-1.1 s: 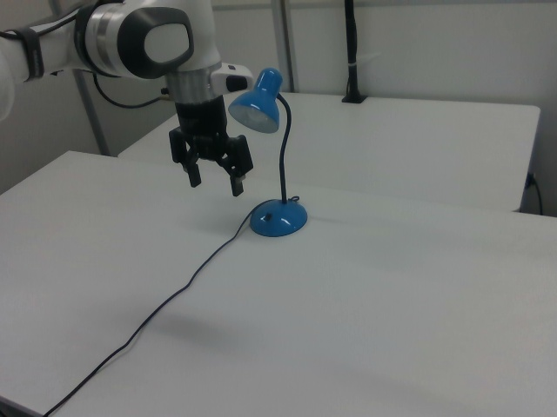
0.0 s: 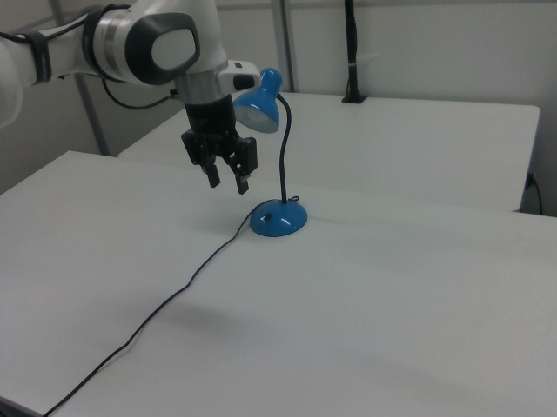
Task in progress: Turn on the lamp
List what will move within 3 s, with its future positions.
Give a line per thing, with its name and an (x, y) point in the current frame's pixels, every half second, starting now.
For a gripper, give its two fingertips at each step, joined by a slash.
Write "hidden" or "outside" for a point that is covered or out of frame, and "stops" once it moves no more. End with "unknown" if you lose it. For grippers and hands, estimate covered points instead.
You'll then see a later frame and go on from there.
gripper: (245, 192)/(216, 185) (248, 195)/(247, 195) (262, 205)/(262, 205) (268, 209)/(268, 209) (271, 214)/(271, 214) (271, 211)/(271, 210) (263, 196)/(262, 196)

